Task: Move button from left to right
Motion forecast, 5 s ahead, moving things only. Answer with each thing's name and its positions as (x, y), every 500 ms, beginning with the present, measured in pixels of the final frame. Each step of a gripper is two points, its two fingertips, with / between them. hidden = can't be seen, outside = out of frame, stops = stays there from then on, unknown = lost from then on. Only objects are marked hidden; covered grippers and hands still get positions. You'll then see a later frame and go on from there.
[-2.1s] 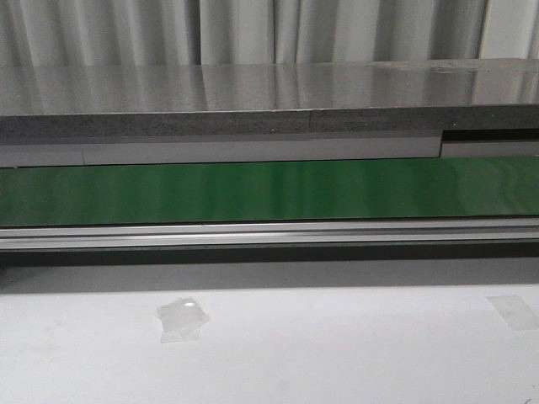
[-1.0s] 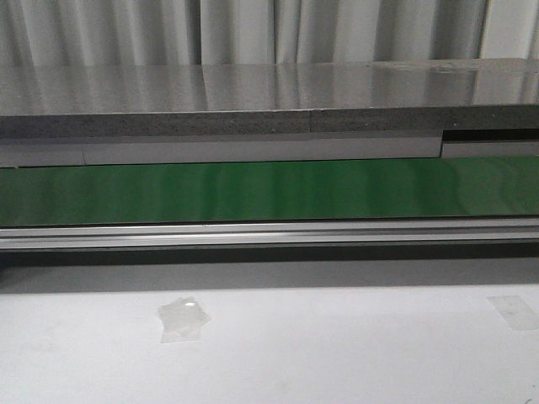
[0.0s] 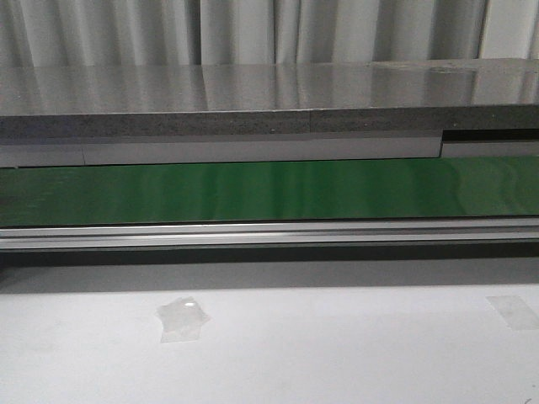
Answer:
yellow push button with black body: hidden (1, 170) (4, 173) (26, 179) (55, 179) (92, 179) (129, 178) (166, 177) (201, 176) (238, 175) (277, 174)

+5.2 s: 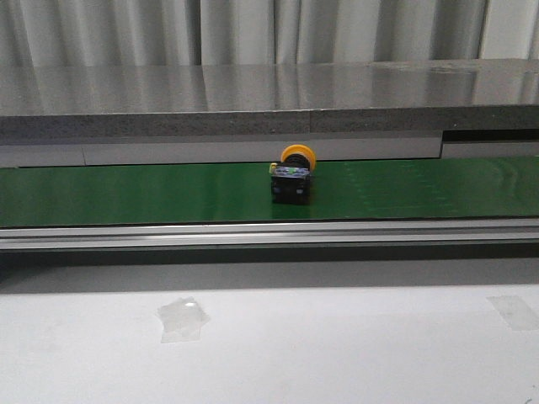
yellow push button with black body: (292, 174) (333, 173) (371, 173) (392, 169) (413, 165) (425, 162) hidden hidden hidden hidden hidden
robot's right gripper: outside outside (436, 94)/(486, 98) (395, 144)/(445, 145) (402, 188)/(442, 186) (457, 138)/(491, 135) outside outside outside outside outside

